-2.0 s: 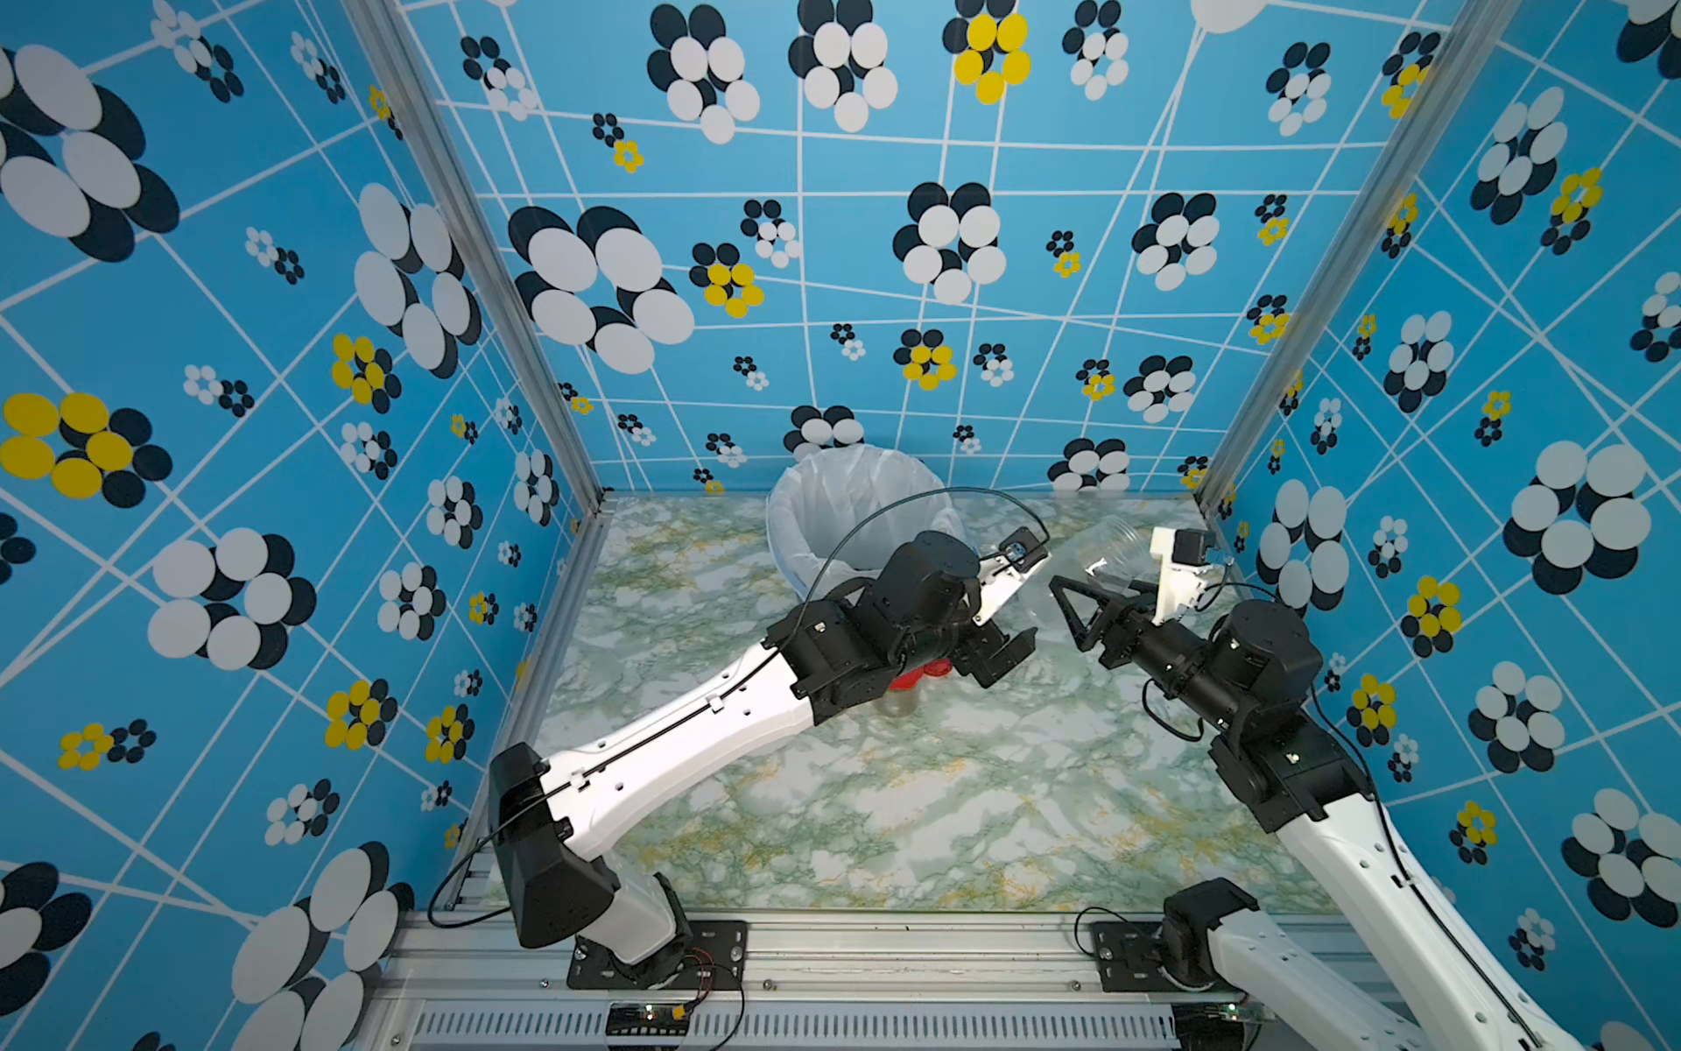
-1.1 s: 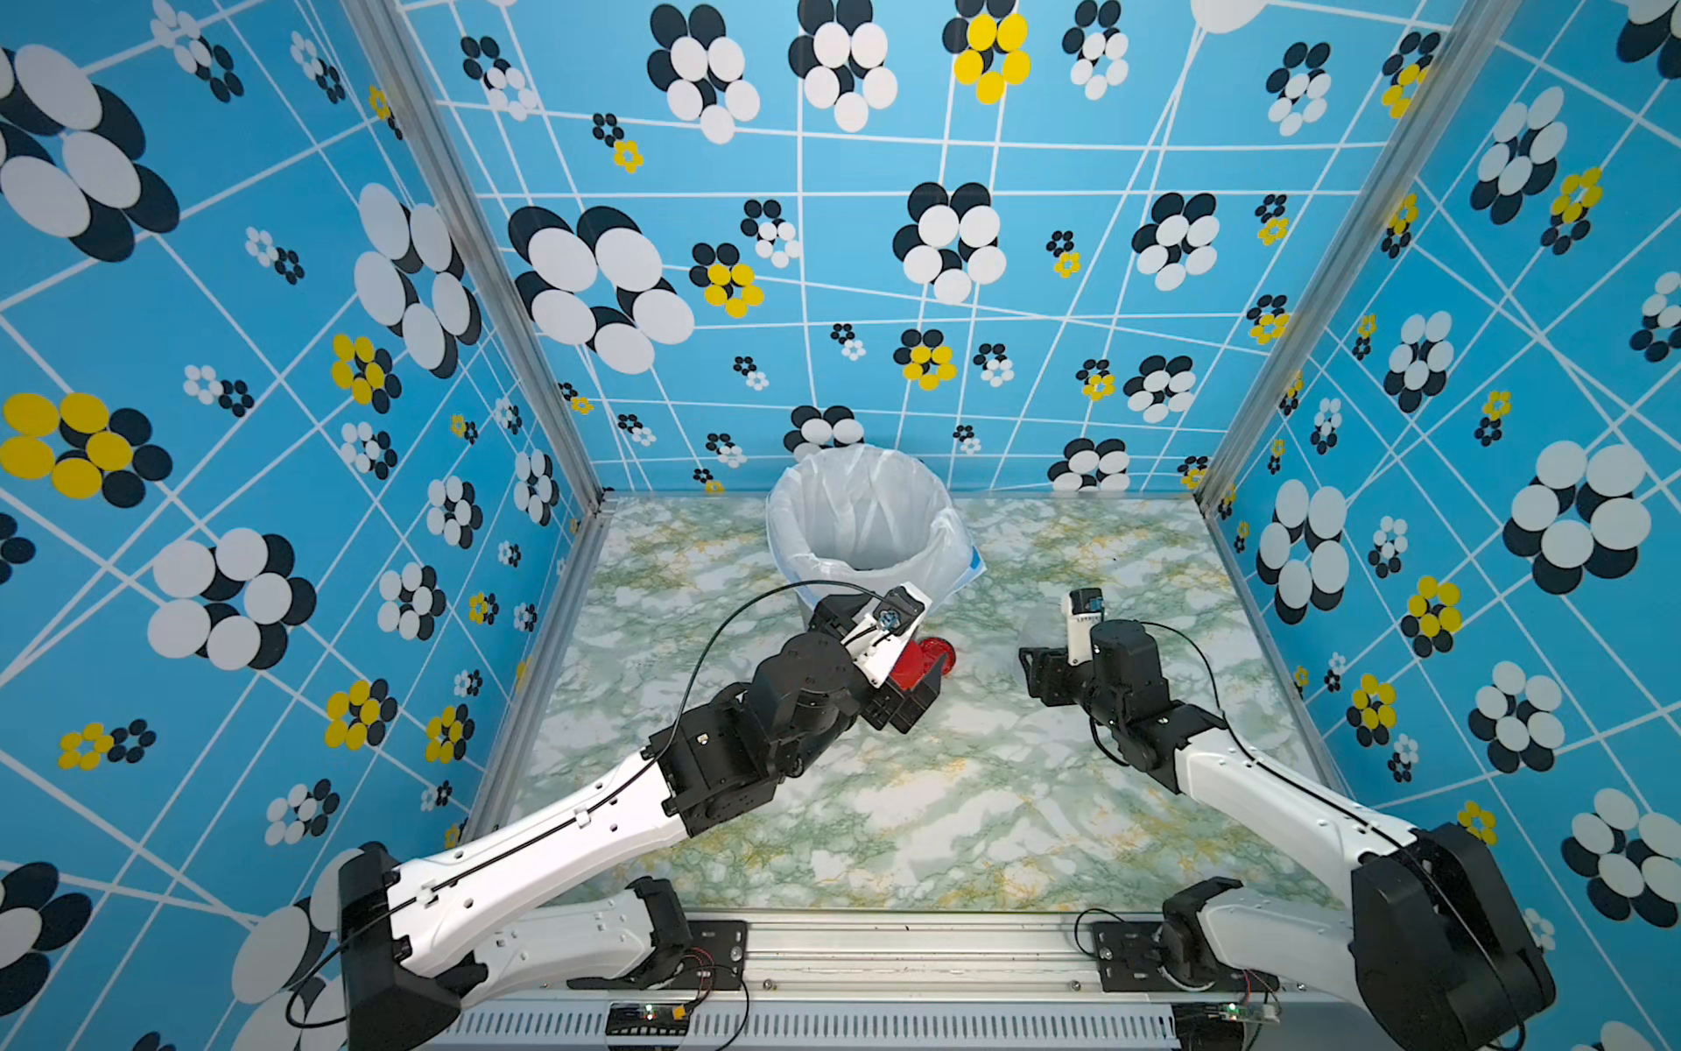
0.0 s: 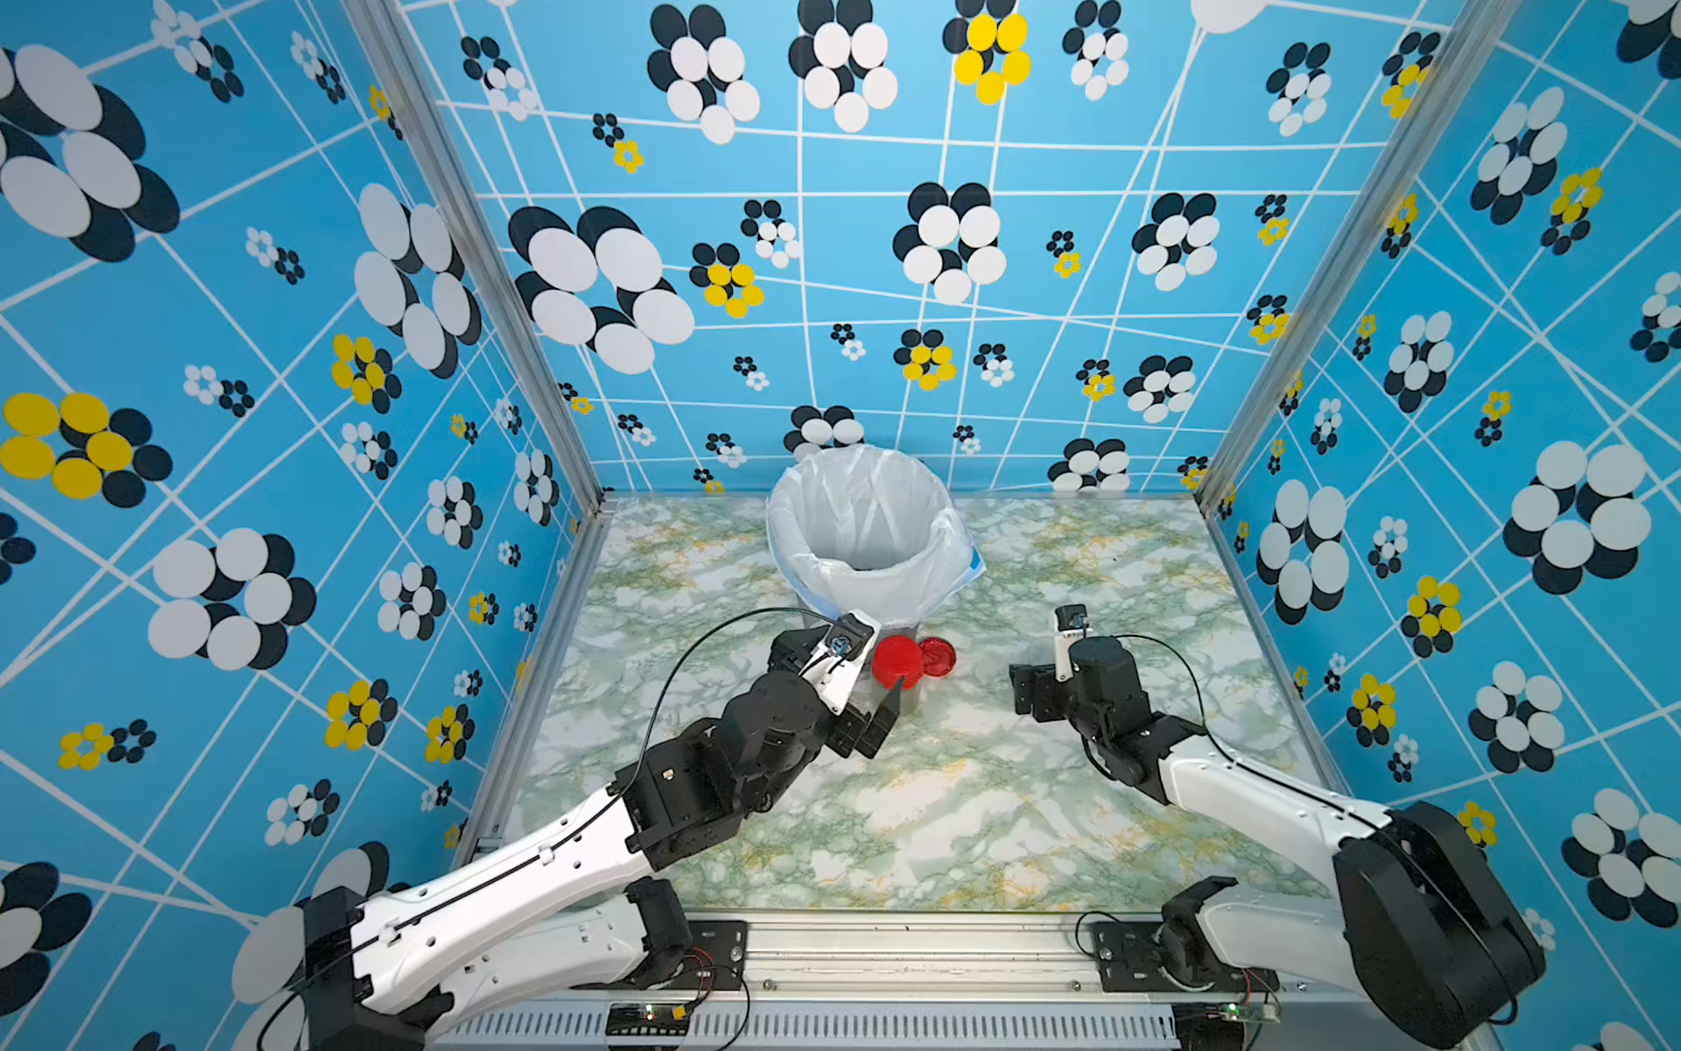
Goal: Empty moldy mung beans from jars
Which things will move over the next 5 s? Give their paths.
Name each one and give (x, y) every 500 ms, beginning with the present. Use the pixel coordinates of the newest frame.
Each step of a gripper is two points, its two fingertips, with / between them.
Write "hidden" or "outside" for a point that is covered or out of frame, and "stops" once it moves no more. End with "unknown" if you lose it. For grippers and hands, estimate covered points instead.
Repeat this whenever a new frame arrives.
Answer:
clear jar of mung beans: (898, 683) (898, 683) (898, 683) (898, 683) (898, 681) (897, 673) (905, 668) (928, 643) (922, 632) stops
red jar lid: (896, 660) (896, 660) (896, 660) (896, 660) (896, 657) (897, 649) (907, 643) (939, 611) (943, 594) (949, 587) (949, 580)
robot's left gripper: (831, 630)/(900, 679) (810, 634)/(882, 678) (755, 651)/(831, 676) (762, 654)/(835, 680) (765, 654)/(837, 680) (768, 653)/(839, 679) (786, 658)/(853, 690) (836, 653)/(895, 697) (890, 611)/(943, 666) (918, 598)/(962, 652) (930, 599)/(964, 643)
robot's right gripper: (1012, 669)/(1068, 663) (999, 633)/(1059, 619) (908, 680)/(959, 647) (887, 698)/(935, 665) (876, 682)/(924, 652) (877, 664)/(922, 640) (884, 663)/(923, 640) (909, 636)/(949, 608) (914, 619)/(950, 588) stops

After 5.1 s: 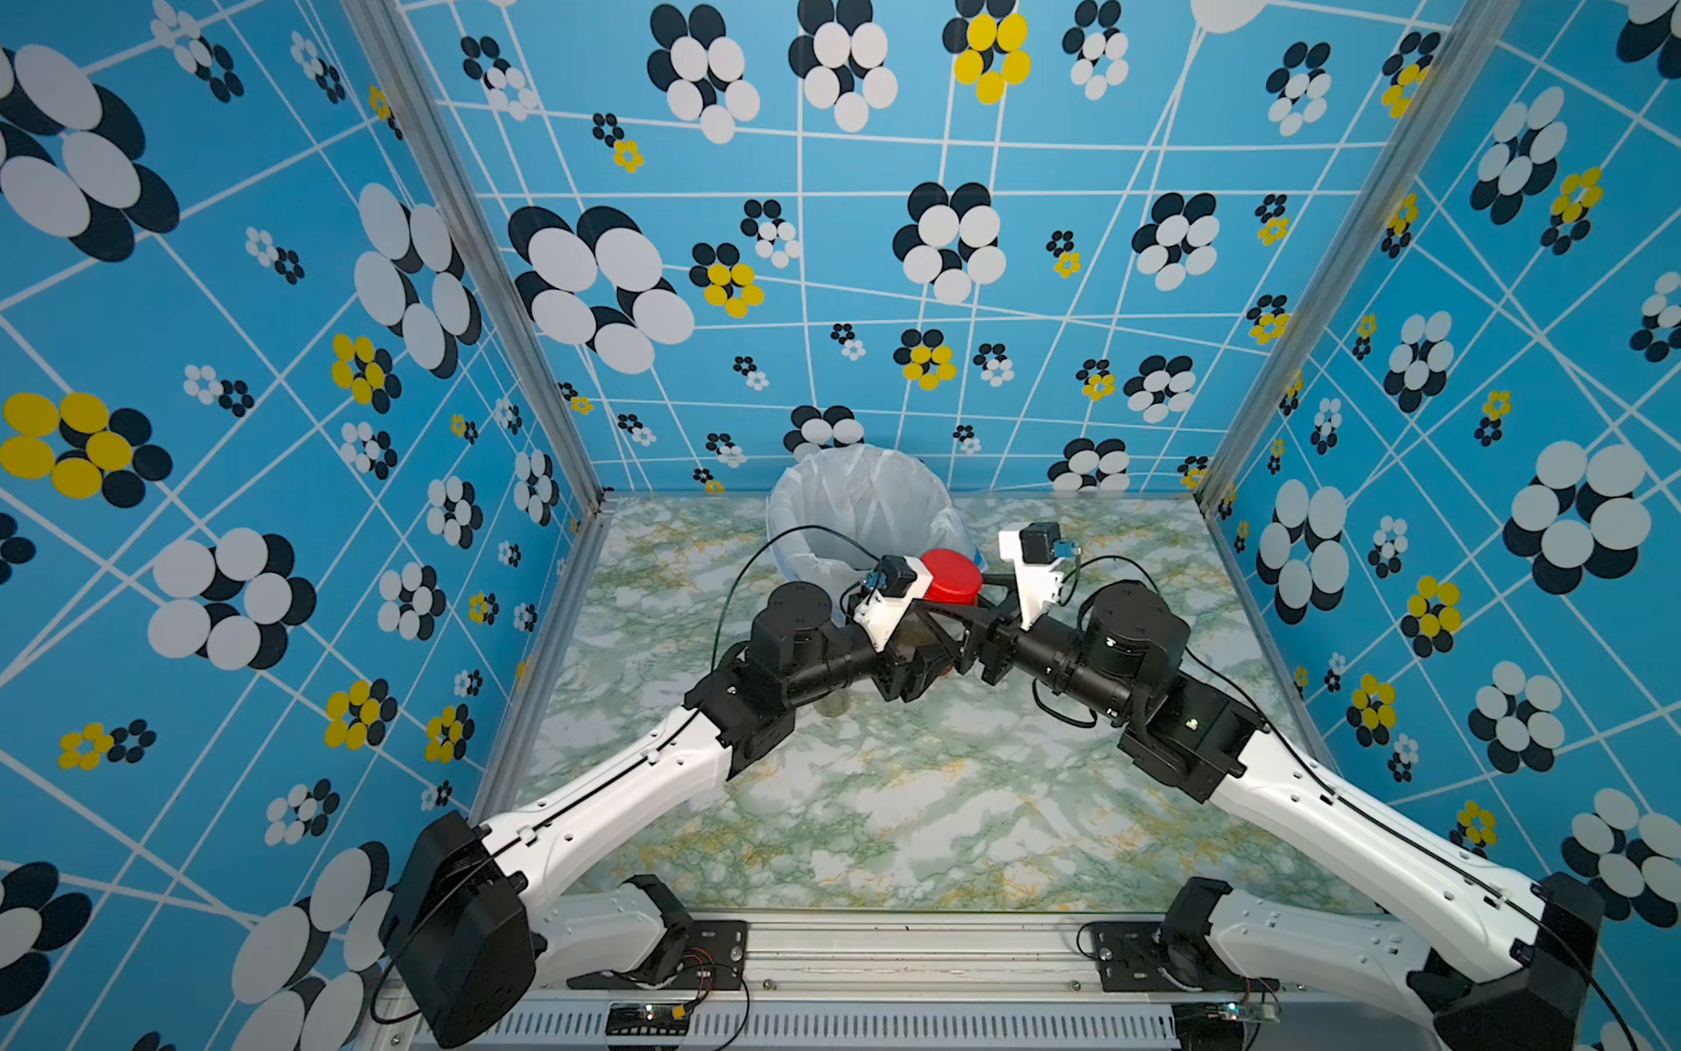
red jar lid: (948, 578) (911, 554) (927, 575) (932, 583) (939, 586) (938, 587) (938, 590) (934, 587) (932, 591) (932, 592) (931, 577)
robot's left gripper: (931, 598)/(964, 642) (903, 583)/(939, 619) (923, 604)/(949, 647) (929, 614)/(952, 658) (930, 617)/(954, 662) (927, 617)/(950, 665) (926, 614)/(943, 664) (921, 613)/(941, 662) (918, 615)/(939, 662) (925, 623)/(934, 675) (914, 601)/(940, 649)
robot's right gripper: (919, 605)/(954, 580) (933, 611)/(969, 578) (921, 610)/(951, 574) (914, 607)/(941, 574) (912, 599)/(933, 574) (916, 602)/(933, 574) (918, 608)/(933, 571) (913, 594)/(928, 561) (908, 592)/(921, 564) (912, 614)/(917, 573) (909, 599)/(929, 556)

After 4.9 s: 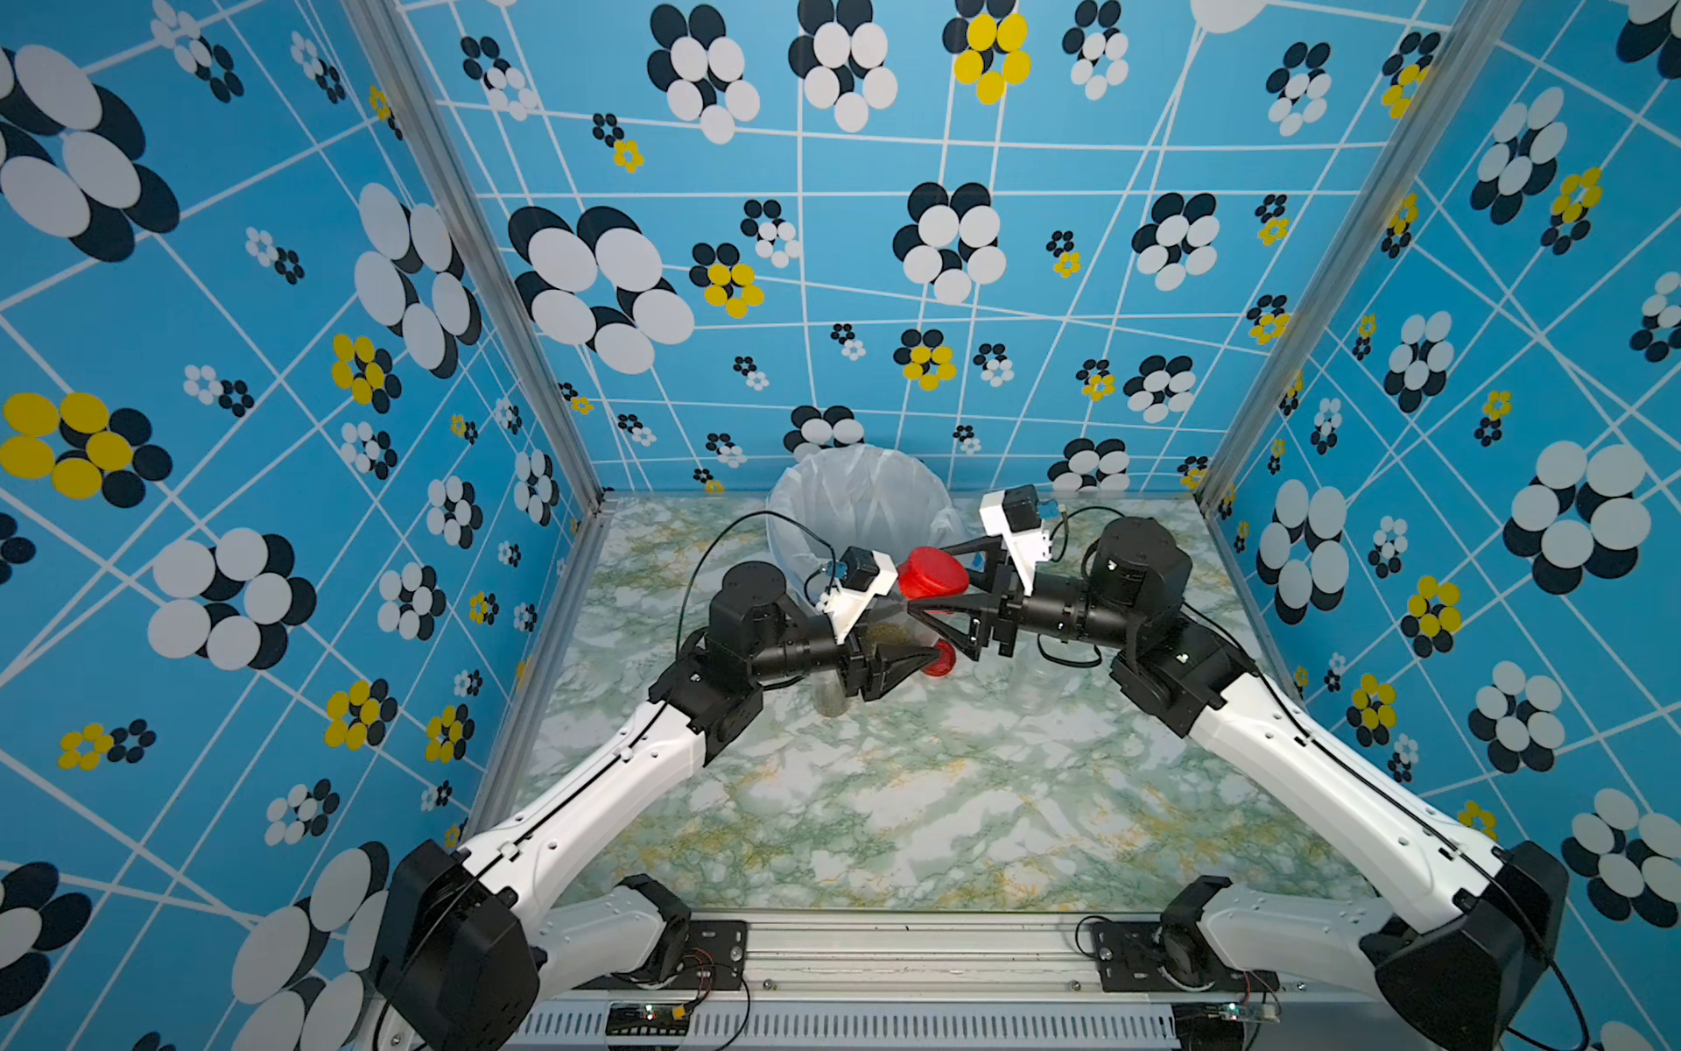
robot's left gripper: (915, 603)/(938, 651) (907, 598)/(935, 645) (913, 607)/(935, 658) (915, 612)/(936, 664) (901, 594)/(934, 638) (893, 590)/(929, 633) (906, 598)/(935, 646) (897, 598)/(927, 644) (882, 582)/(920, 622) stops
robot's right gripper: (910, 606)/(927, 559) (904, 579)/(922, 552) (910, 602)/(919, 563) (912, 623)/(919, 565) (904, 566)/(923, 541) (898, 565)/(917, 541) (913, 585)/(921, 549) (911, 586)/(925, 534) (907, 551)/(938, 522) (888, 549)/(920, 529) (896, 549)/(918, 533)

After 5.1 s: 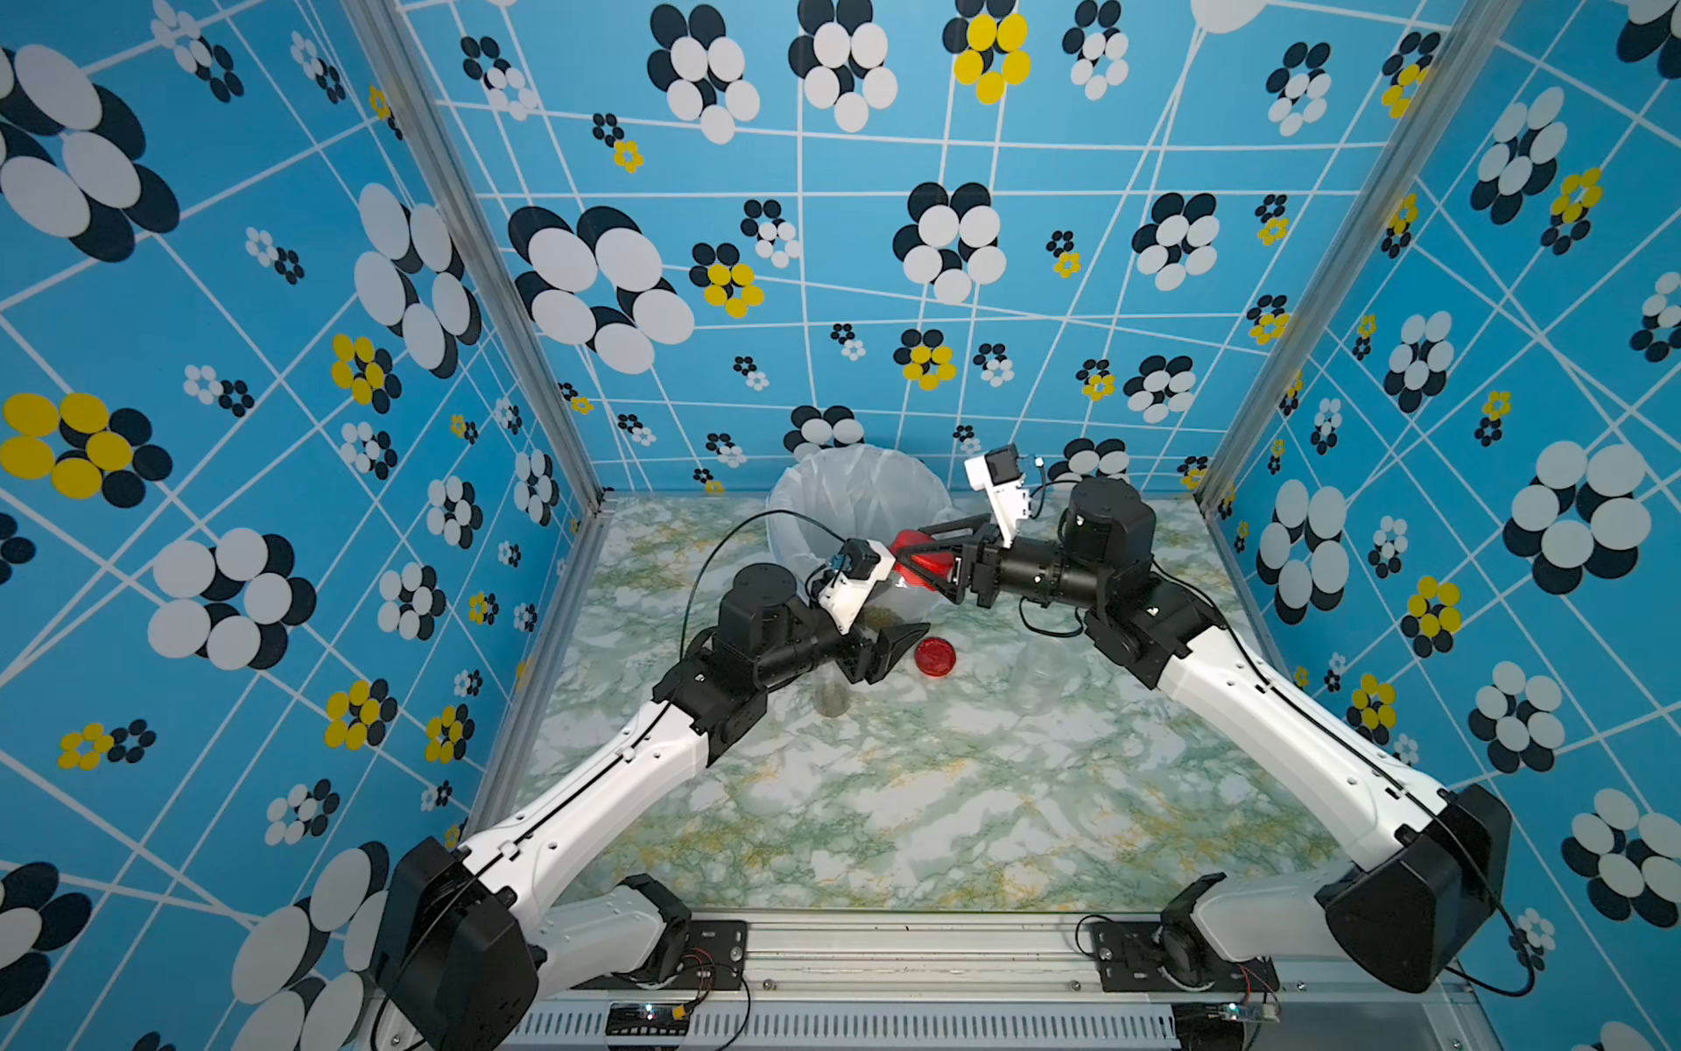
robot's right gripper: (902, 551)/(920, 534) (910, 561)/(921, 535) (915, 572)/(921, 539) (915, 560)/(929, 519) (892, 548)/(928, 518) (890, 544)/(918, 531) (908, 560)/(921, 540) (921, 587)/(924, 551) (928, 589)/(927, 547) (933, 598)/(925, 551) (918, 548)/(936, 504)

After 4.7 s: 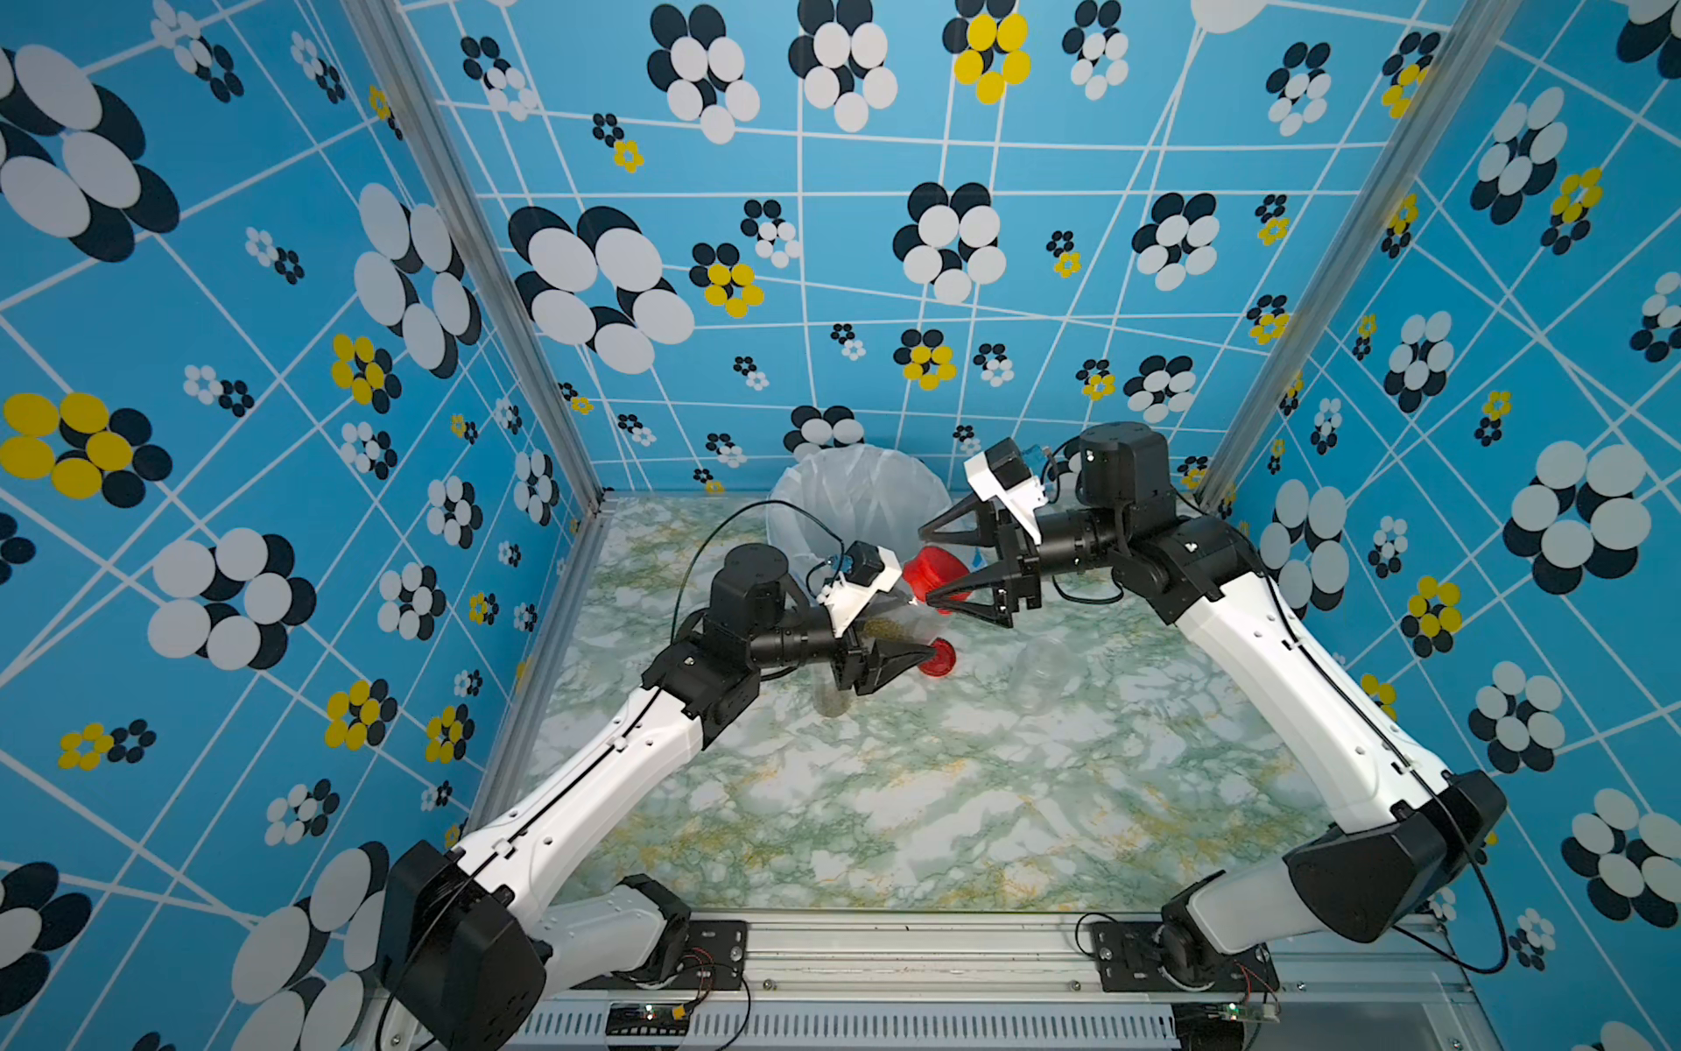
clear jar of mung beans: (898, 620) (880, 604) (875, 594) stops
red jar lid: (938, 575) (911, 557) (901, 541) (908, 536) (915, 533) stops
robot's left gripper: (913, 601)/(933, 650) (889, 580)/(920, 624) (875, 567)/(912, 608) (879, 560)/(917, 599) (886, 560)/(925, 600) stops
robot's right gripper: (928, 597)/(921, 536) (922, 535)/(959, 507) (928, 526)/(964, 519) (896, 531)/(927, 521) (889, 528)/(915, 522) (900, 536)/(922, 524) (905, 554)/(914, 528) (911, 576)/(918, 527) (892, 544)/(923, 509) (886, 525)/(911, 513) (893, 541)/(912, 518)

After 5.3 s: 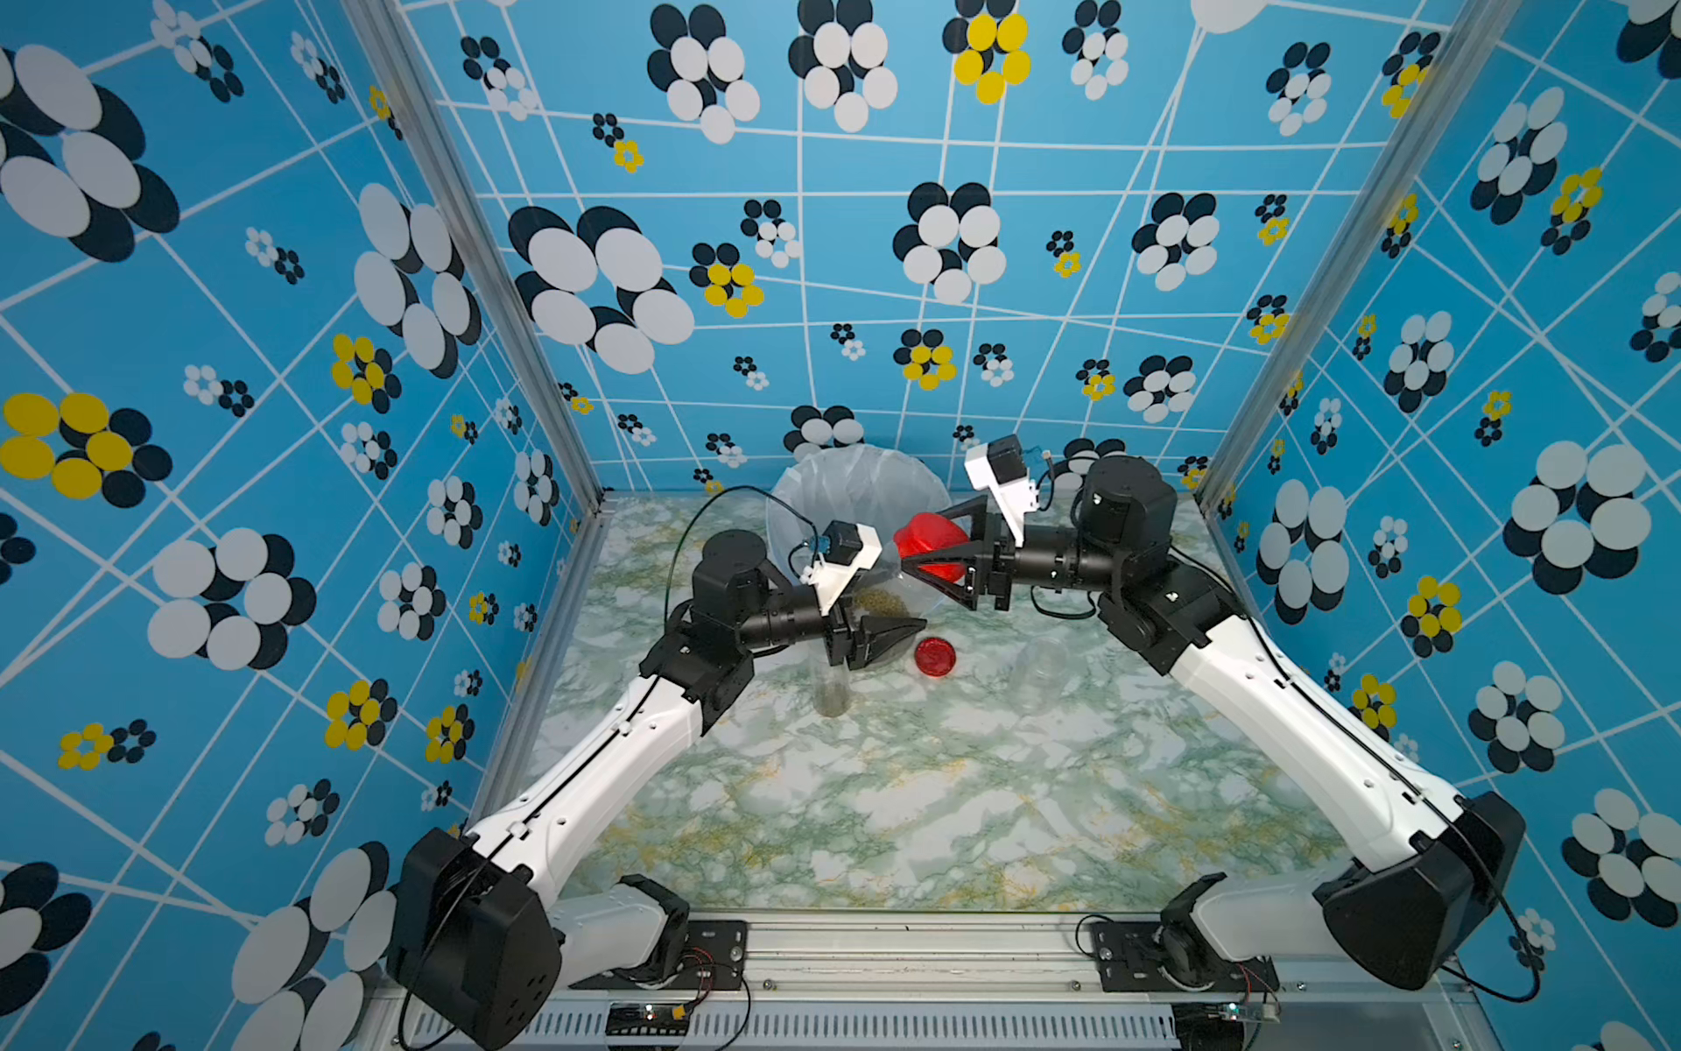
clear jar of mung beans: (883, 596) (878, 589) (859, 558) (851, 553) (854, 556) (856, 559) (856, 558) (851, 543) (843, 524) (834, 513) (830, 515)
red jar lid: (932, 547) (947, 539) (1007, 536) (1065, 603) (1114, 627) hidden (1101, 681) stops
robot's left gripper: (903, 570)/(923, 620) (901, 567)/(922, 615) (867, 541)/(900, 582) (859, 535)/(896, 577) (857, 539)/(895, 579) (858, 544)/(897, 585) (856, 544)/(896, 584) (845, 547)/(888, 582) (829, 514)/(878, 541) (798, 506)/(848, 534) (782, 518)/(825, 554)
robot's right gripper: (904, 563)/(913, 528) (907, 554)/(921, 519) (973, 528)/(1007, 502) (1041, 591)/(1088, 589) (1090, 615)/(1136, 627) (1095, 636)/(1139, 655) (1079, 643)/(1136, 670) (1080, 608)/(1138, 633) (1073, 588)/(1137, 606) stops

